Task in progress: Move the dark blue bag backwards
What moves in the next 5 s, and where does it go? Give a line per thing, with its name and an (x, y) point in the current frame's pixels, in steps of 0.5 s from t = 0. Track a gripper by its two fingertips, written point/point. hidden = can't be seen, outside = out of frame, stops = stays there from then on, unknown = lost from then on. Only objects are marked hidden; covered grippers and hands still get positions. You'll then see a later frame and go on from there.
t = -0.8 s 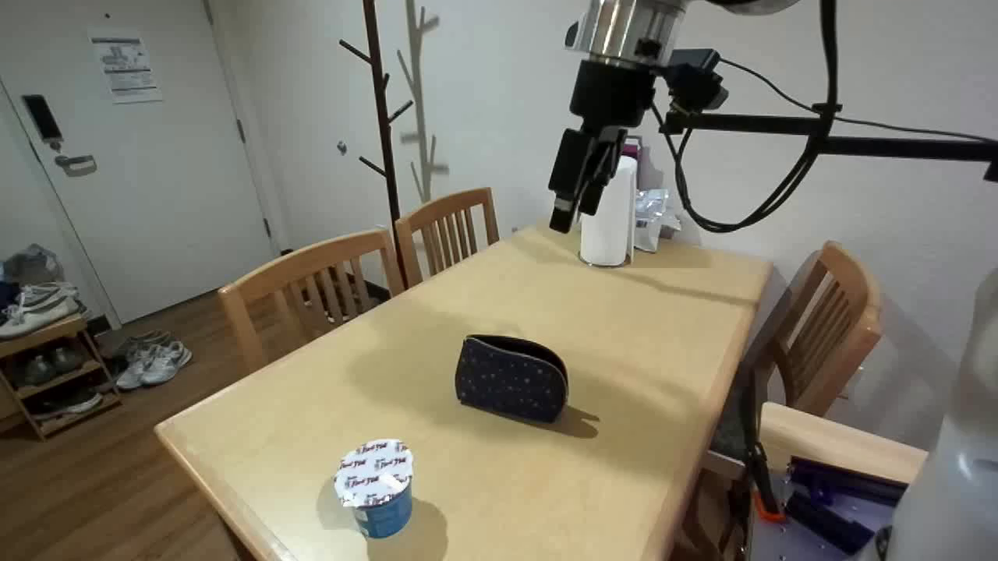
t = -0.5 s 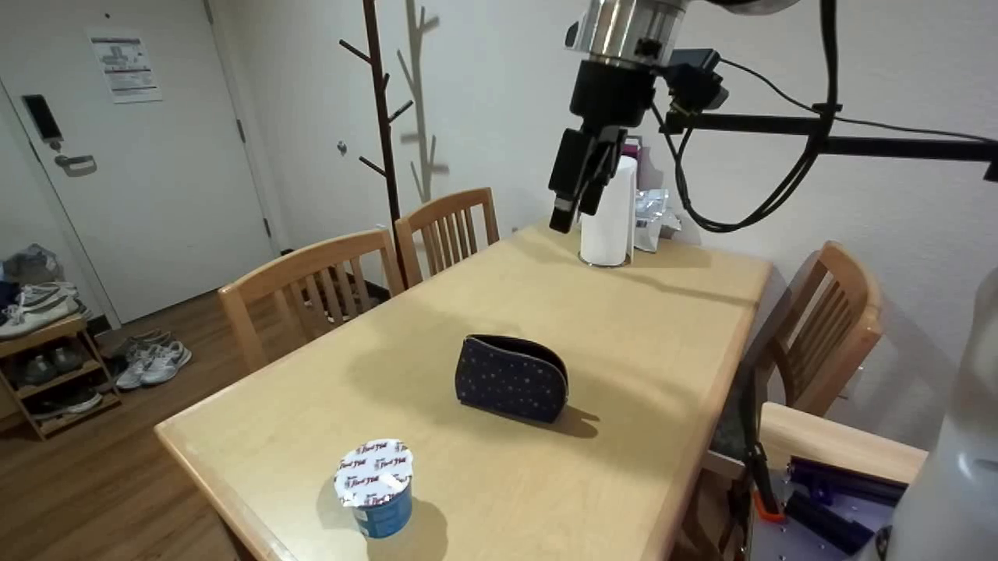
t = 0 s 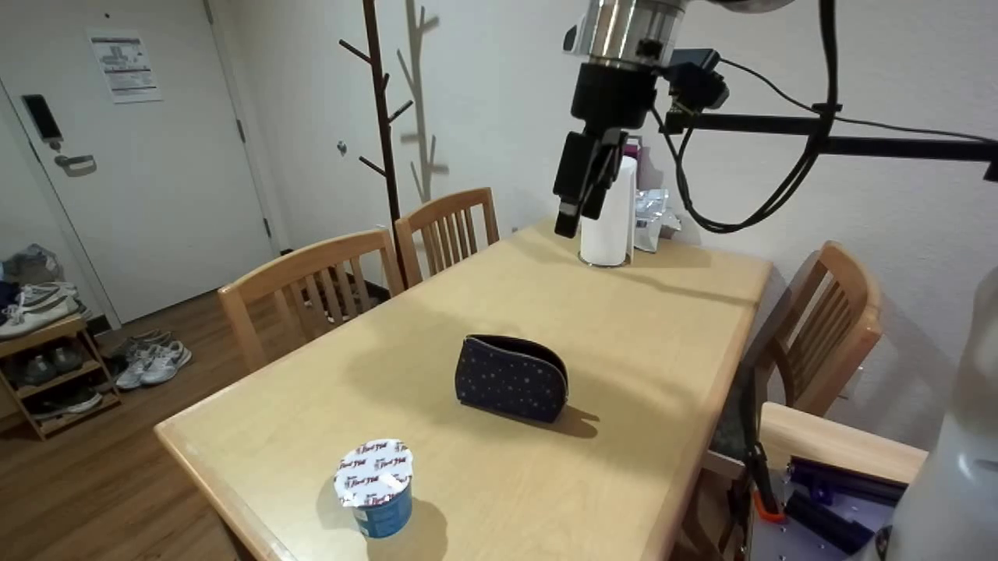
gripper: (590, 218)/(565, 235) (590, 280)/(582, 304) (588, 294)/(583, 318) (569, 316)/(555, 350) (567, 330)/(557, 367) (556, 336)/(543, 374) (546, 342)/(533, 381) (531, 333)/(521, 373) (519, 344)/(508, 384) (523, 370)/(516, 393) (518, 387)/(517, 391)

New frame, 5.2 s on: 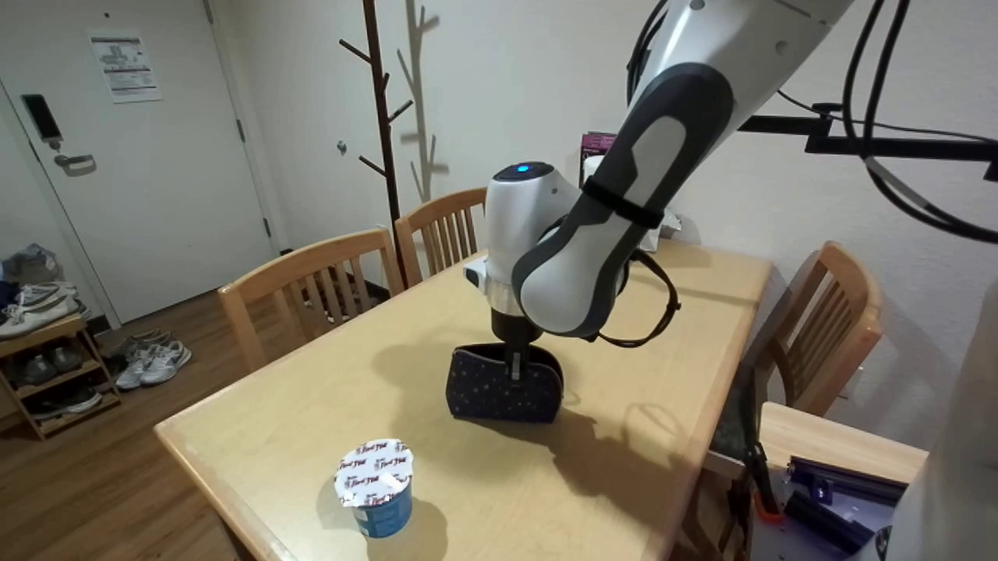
dark blue bag: (505, 383) (507, 386) (508, 389) (509, 391) (500, 392) (480, 395) (466, 394) (466, 387) stops
gripper: (517, 388)/(517, 390) (536, 393)/(537, 394) (536, 387)/(538, 389) (534, 382)/(535, 383) (527, 384)/(529, 386) (504, 375)/(505, 376) (489, 377)/(491, 378) (486, 362)/(487, 363) (494, 370)/(495, 371) (490, 371)/(501, 381) (483, 362)/(508, 385)

